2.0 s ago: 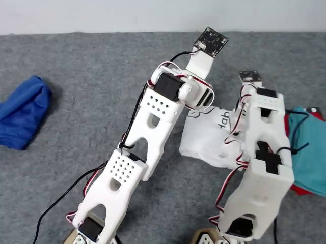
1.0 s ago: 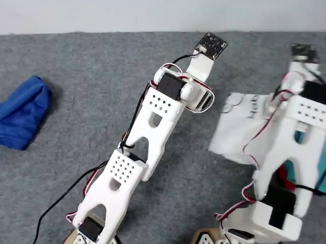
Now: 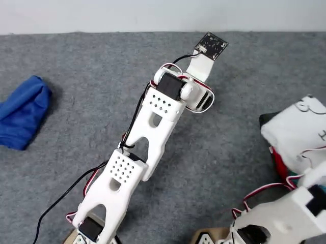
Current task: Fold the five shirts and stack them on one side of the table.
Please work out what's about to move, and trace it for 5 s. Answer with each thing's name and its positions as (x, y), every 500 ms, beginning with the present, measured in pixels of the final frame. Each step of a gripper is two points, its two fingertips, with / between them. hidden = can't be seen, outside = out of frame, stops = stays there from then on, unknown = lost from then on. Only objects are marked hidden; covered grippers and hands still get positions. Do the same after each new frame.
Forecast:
white printed shirt: (301, 137) (311, 145) (309, 147) stops
blue printed shirt: (22, 116) (22, 116) (22, 116) (22, 116) (22, 116) (22, 116) (24, 115) (92, 118) (148, 121) (151, 125) (151, 125)
left gripper: (197, 105)/(205, 109) (197, 105)/(206, 108) (196, 102)/(211, 107) (130, 73)/(154, 73) (27, 80)/(49, 69) (3, 114)/(21, 104) (34, 107)/(38, 105) (119, 119)/(124, 121) (187, 124)/(195, 132) (164, 96)/(183, 110) (74, 65)/(94, 72)
right gripper: outside outside outside outside (315, 127)/(323, 133) (314, 127)/(323, 133) (289, 119)/(301, 126) (289, 120)/(300, 126) (286, 121)/(297, 126) (263, 124)/(274, 127) (195, 142)/(207, 137)

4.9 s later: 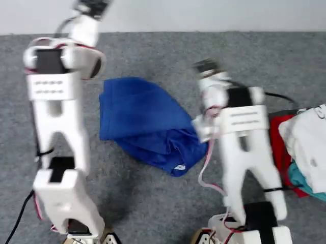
blue printed shirt: (151, 125) (151, 125) (148, 124) (145, 119) (169, 105) (176, 107) (178, 107) (178, 107) (168, 109) (156, 111) (146, 119)
left gripper: (77, 64)/(98, 73) (62, 71)/(76, 68) (58, 72)/(68, 66) (61, 74)/(71, 70) (61, 74)/(71, 70) (78, 80)/(89, 77) (74, 80)/(85, 77) (54, 72)/(62, 69) (50, 70)/(58, 67) stops
right gripper: (203, 137)/(215, 133) (166, 161)/(175, 153) (164, 160)/(168, 156) (168, 129)/(172, 127) (229, 85)/(233, 85) (238, 90)/(247, 93) (139, 124)/(151, 117) (128, 145)/(138, 139) (131, 131)/(139, 125) (138, 107)/(144, 103) (155, 90)/(161, 86)

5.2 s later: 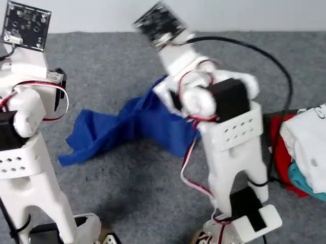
blue printed shirt: (143, 124) (160, 124) (161, 125) (162, 127) (162, 126) (163, 123) (169, 111) (169, 77) (173, 75) (179, 82) (181, 96)
left gripper: (51, 72)/(59, 69) (62, 99)/(78, 99) (113, 143)/(129, 152) (138, 162)/(152, 175) (137, 158)/(148, 167) (134, 144)/(138, 147) (114, 104)/(119, 107) (116, 45)/(121, 46) (89, 25)/(97, 28) (53, 17)/(65, 22) (39, 24)/(52, 30)
right gripper: (165, 84)/(171, 81) (212, 74)/(217, 72) (211, 78)/(216, 76) (210, 84)/(215, 83) (210, 84)/(215, 83) (210, 80)/(215, 79) (208, 59)/(213, 57) (222, 12)/(228, 11) (257, 8)/(263, 7) (296, 16)/(302, 15) (315, 23)/(323, 23)

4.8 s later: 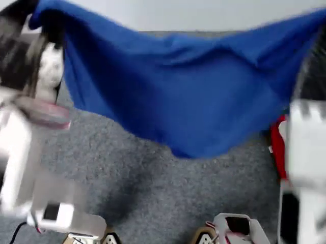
blue printed shirt: (182, 86) (179, 110) (178, 114) (177, 97) (179, 102) (179, 103) (181, 105) (183, 132) (182, 156) (181, 154) (181, 131)
left gripper: (32, 11)/(46, 18) (49, 43)/(60, 47) (71, 58)/(79, 61) (90, 43)/(96, 45) (108, 51)/(114, 53) (98, 49)/(103, 51) (82, 52)/(89, 54) (36, 90)/(47, 95) (11, 118)/(25, 124) (23, 112)/(36, 117) (53, 83)/(62, 87)
right gripper: (320, 20)/(325, 19) (308, 28)/(319, 28) (285, 22)/(297, 23) (254, 6)/(260, 6) (248, 18)/(254, 17) (254, 26)/(261, 25) (279, 33)/(289, 32) (310, 74)/(318, 75) (322, 103)/(325, 104) (314, 93)/(318, 94) (293, 59)/(298, 60)

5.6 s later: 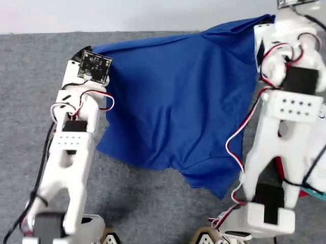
blue printed shirt: (181, 103) (180, 108) (180, 132) (179, 138) (178, 143) stops
left gripper: (88, 48)/(94, 51) (99, 57)/(104, 62) (110, 92)/(114, 96) (104, 117)/(108, 121) (100, 138)/(104, 143) (95, 143)/(100, 152) (82, 148)/(91, 161) (69, 149)/(83, 155) (69, 140)/(86, 142) (82, 122)/(99, 125) (101, 104)/(114, 105)
right gripper: (267, 20)/(274, 20) (256, 32)/(262, 32) (245, 90)/(250, 91) (236, 128)/(241, 129) (228, 161)/(233, 163) (225, 173)/(231, 175) (228, 159)/(238, 163) (227, 137)/(239, 138) (227, 125)/(237, 125) (226, 122)/(235, 122) (229, 123)/(235, 123)

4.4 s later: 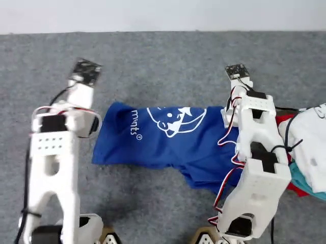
blue printed shirt: (177, 144) (177, 144) (177, 144) (181, 143) (187, 143) (188, 143) (187, 143) (185, 143) stops
left gripper: (77, 127)/(95, 130) (100, 103)/(113, 105) (108, 105)/(118, 106) (111, 106)/(120, 107) (112, 107)/(121, 107) (115, 101)/(125, 102) (124, 101)/(134, 103) (110, 105)/(119, 106) (106, 96)/(115, 99) (107, 96)/(116, 99) (108, 98)/(117, 101)
right gripper: (226, 122)/(235, 121) (229, 123)/(235, 123) (230, 123)/(236, 123) (240, 125)/(245, 126) (248, 130)/(253, 131) (249, 123)/(255, 125) (241, 118)/(250, 122) (231, 160)/(239, 168) (237, 185)/(242, 194) (237, 186)/(240, 192) (237, 168)/(240, 171)

